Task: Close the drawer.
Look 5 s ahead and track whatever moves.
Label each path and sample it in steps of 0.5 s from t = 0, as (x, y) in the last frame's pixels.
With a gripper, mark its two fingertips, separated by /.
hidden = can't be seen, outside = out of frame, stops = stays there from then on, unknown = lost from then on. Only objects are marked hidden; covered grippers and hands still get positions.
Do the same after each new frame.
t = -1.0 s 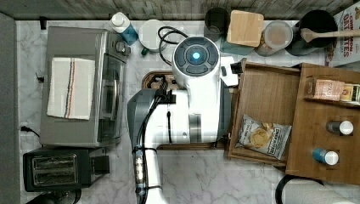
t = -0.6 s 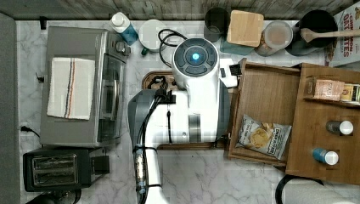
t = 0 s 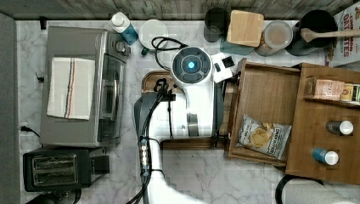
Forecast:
wooden drawer: (266, 113) (266, 113) (266, 113) (266, 113) (266, 113) (274, 114) (289, 116) (309, 119) (313, 120) stops
gray chip bag: (264, 137) (264, 137) (264, 137) (264, 137) (264, 137) (271, 138) (286, 140) hidden hidden hidden hidden
gripper: (201, 89)/(196, 87) (209, 92)/(205, 90) (214, 96)/(210, 94) (213, 98)/(208, 97) (213, 100)/(209, 99) (223, 107)/(219, 107) (241, 110)/(237, 110) (275, 115)/(270, 114) (279, 116)/(274, 115) stops

